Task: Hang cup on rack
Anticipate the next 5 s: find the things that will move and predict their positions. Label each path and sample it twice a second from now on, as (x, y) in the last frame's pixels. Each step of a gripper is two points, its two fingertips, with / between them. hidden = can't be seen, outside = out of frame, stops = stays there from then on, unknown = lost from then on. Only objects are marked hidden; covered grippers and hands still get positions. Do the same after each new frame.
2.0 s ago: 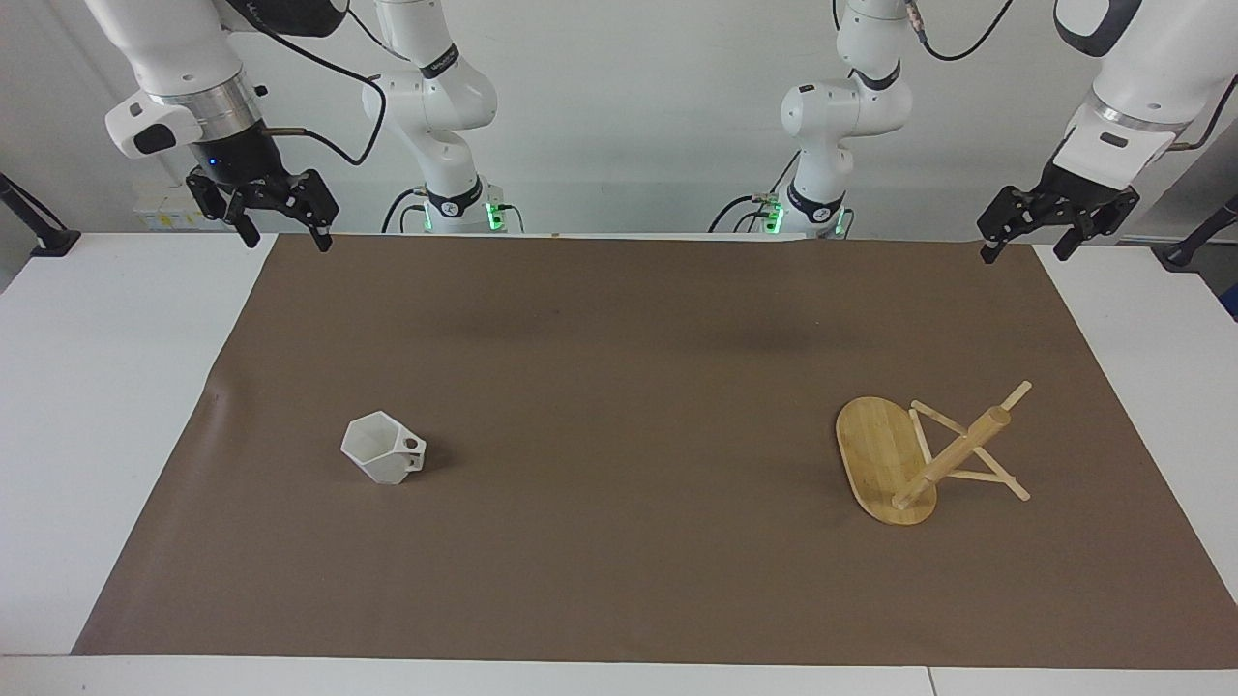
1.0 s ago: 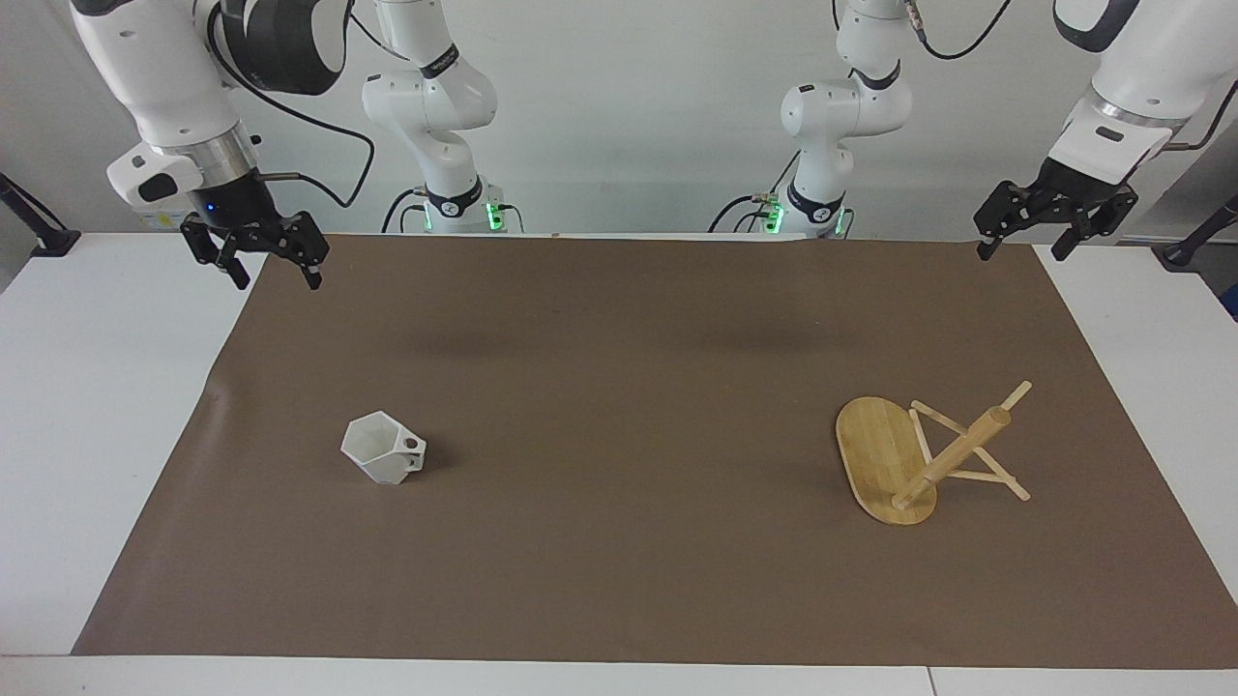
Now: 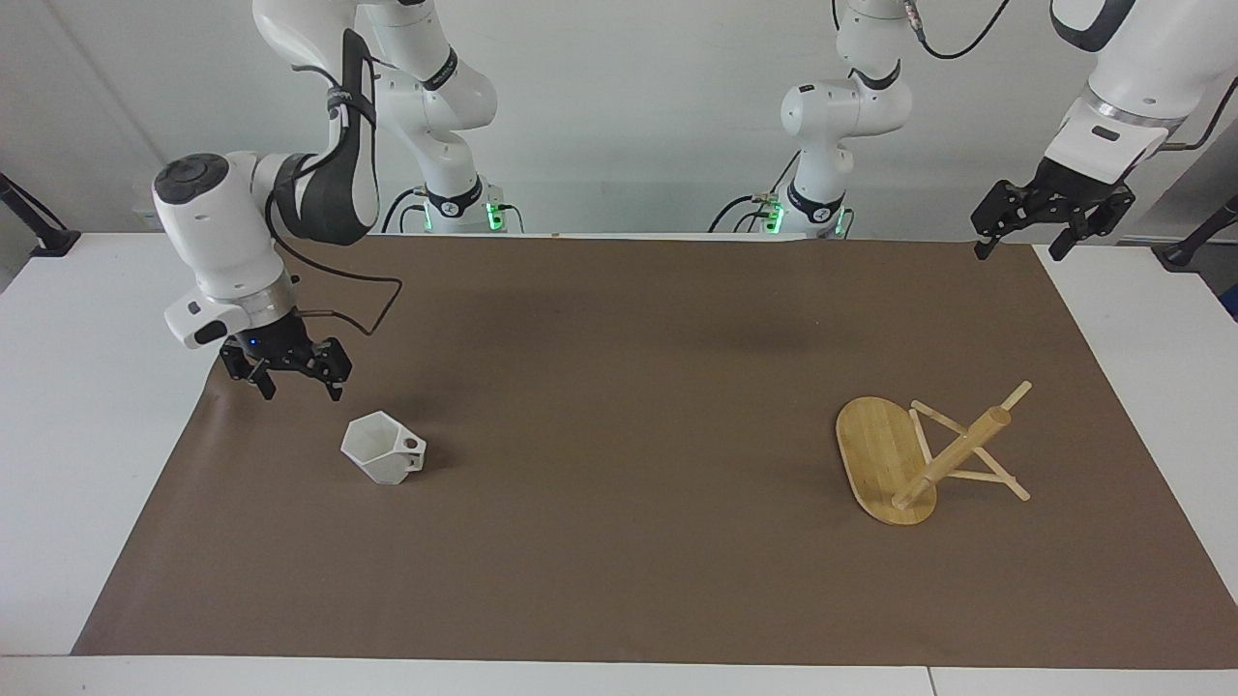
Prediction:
white hexagonal cup: (383, 449) (383, 449) (383, 448) (389, 441) (450, 378) (587, 316) (631, 304) (728, 290) (749, 292) stops
left gripper: (269, 396)/(337, 398) (312, 449)/(364, 449) (348, 448)/(360, 448) (356, 443)/(365, 441) (412, 384)/(420, 378) (541, 324)/(549, 318) (585, 315)/(593, 307) (684, 310)/(691, 300) (706, 311)/(714, 302) stops
right gripper: (981, 257)/(1054, 257) (979, 257)/(1052, 257) (979, 257)/(1052, 257) (980, 257)/(1054, 257) (968, 249)/(1042, 251) (947, 244)/(1021, 250) (930, 247)/(1001, 263) (884, 254)/(948, 296) (848, 258)/(903, 310) (833, 272)/(877, 326) (813, 275)/(845, 337)

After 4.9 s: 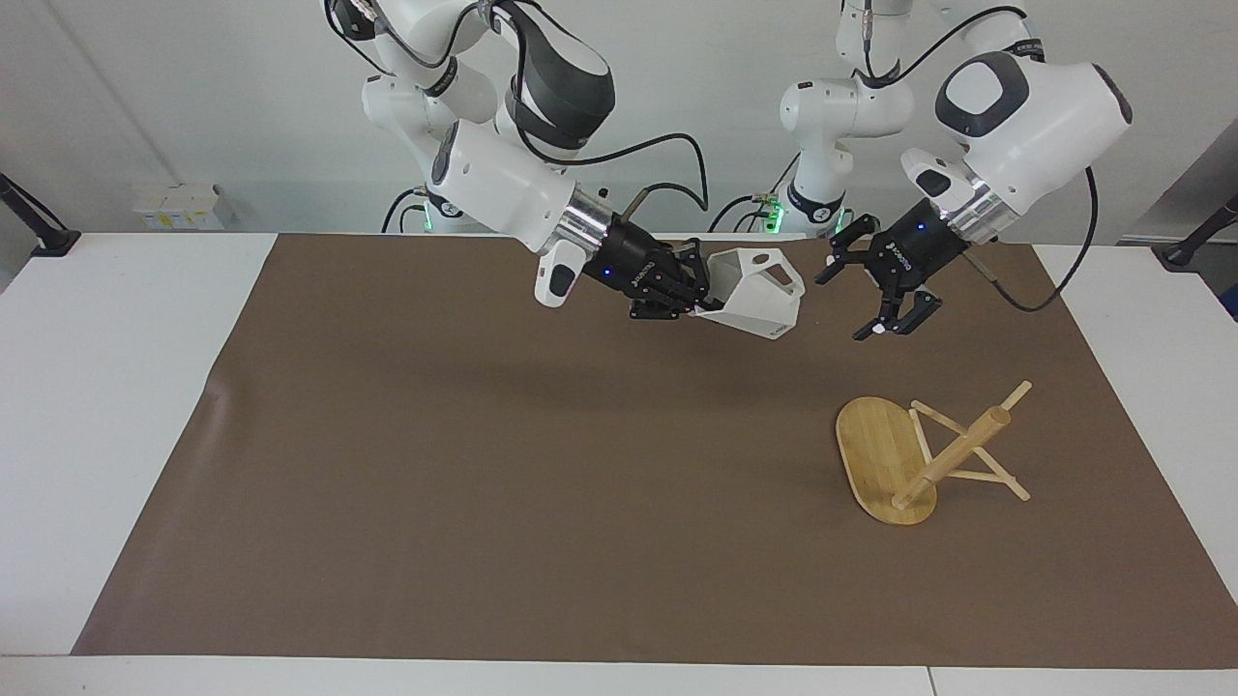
white hexagonal cup: (750, 292) (758, 286) (758, 288) (755, 292) (753, 292) (752, 292) (762, 299) (772, 303) (788, 324) (819, 354) (849, 391)
left gripper: (708, 311)/(716, 302) (722, 305)/(727, 296) (722, 307)/(727, 297) (719, 310)/(726, 302) (718, 311)/(725, 304) (718, 311)/(725, 304) (706, 322)/(742, 294) (696, 326)/(747, 289) (685, 333)/(737, 294) (538, 328)/(600, 302) (367, 314)/(439, 308)
right gripper: (818, 280)/(855, 336) (799, 259)/(816, 340) (797, 257)/(815, 340) (778, 261)/(791, 340) (770, 266)/(779, 336) (770, 267)/(778, 334) (779, 271)/(787, 339) (788, 274)/(795, 343) (797, 290)/(816, 358) (816, 320)/(857, 368) (831, 360)/(890, 385)

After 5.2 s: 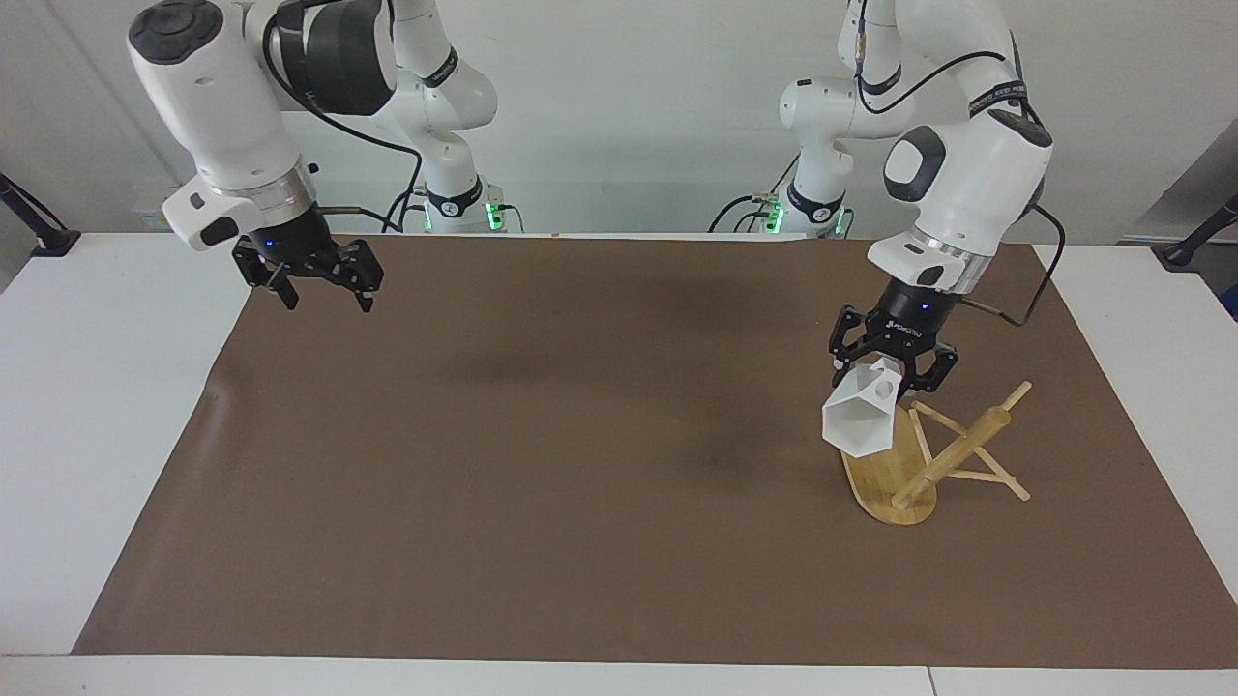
white hexagonal cup: (861, 410) (875, 432) (890, 440) (896, 441) (896, 441) (900, 437) (910, 439) (923, 443) (921, 443) (919, 450) (921, 454)
left gripper: (292, 305)/(368, 309) (235, 290)/(309, 301) (219, 279)/(291, 292) (217, 273)/(288, 286) (217, 269)/(288, 280) stops
right gripper: (836, 381)/(900, 396) (843, 403)/(914, 410) (852, 412)/(928, 414) (855, 414)/(932, 414) (855, 414)/(932, 413) (853, 415)/(929, 406) (862, 420)/(933, 406) (874, 423)/(940, 406) (870, 423)/(936, 406) (867, 420)/(929, 402) (870, 371)/(930, 370)

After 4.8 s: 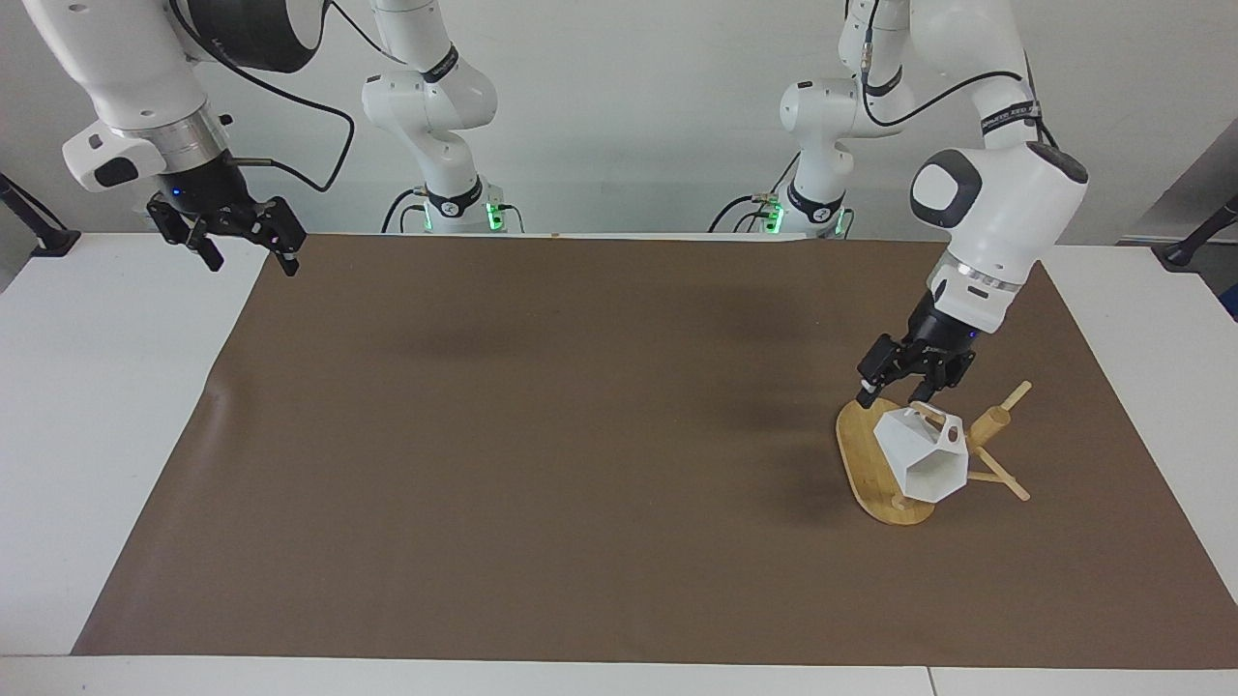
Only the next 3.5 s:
right gripper: (863, 404)/(919, 400) (882, 320)/(948, 324) (913, 274)/(987, 276) (928, 232)/(1007, 234) (926, 229)/(1003, 230) (948, 232)/(1022, 232) stops

